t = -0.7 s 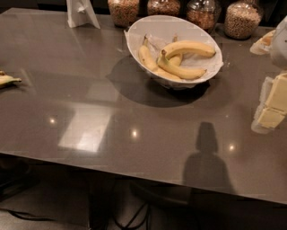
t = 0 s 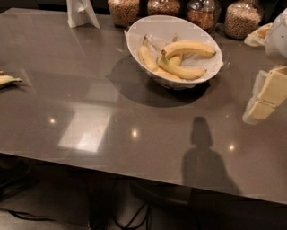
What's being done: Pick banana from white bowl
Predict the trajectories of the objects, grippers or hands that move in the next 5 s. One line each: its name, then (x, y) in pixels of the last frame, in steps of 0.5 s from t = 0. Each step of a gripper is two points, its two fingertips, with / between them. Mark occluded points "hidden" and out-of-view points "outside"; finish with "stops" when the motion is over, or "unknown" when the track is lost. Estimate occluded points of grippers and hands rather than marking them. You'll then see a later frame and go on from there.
robot gripper: (248, 121)/(246, 41) (230, 102)/(234, 23) (213, 84)/(222, 4) (211, 83)/(220, 4) (203, 80)/(211, 7) (193, 73)/(199, 14) (184, 61)/(187, 31) (186, 59)/(189, 33) (188, 61)/(191, 33) (187, 58)/(190, 36) (186, 55)/(189, 39)

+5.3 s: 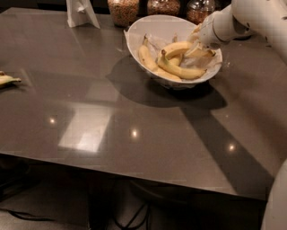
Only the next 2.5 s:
large curved yellow banana: (186, 49) (193, 45) (200, 40) (208, 38) (219, 42) (225, 41)
small yellow banana: (174, 58) (177, 59) (179, 61) (180, 63) (177, 64) (177, 64)
robot gripper: (186, 55)/(188, 40) (194, 50)/(196, 35) (201, 45)/(204, 29) (210, 42)/(213, 26) (221, 45)/(224, 27) (228, 44)/(232, 26)

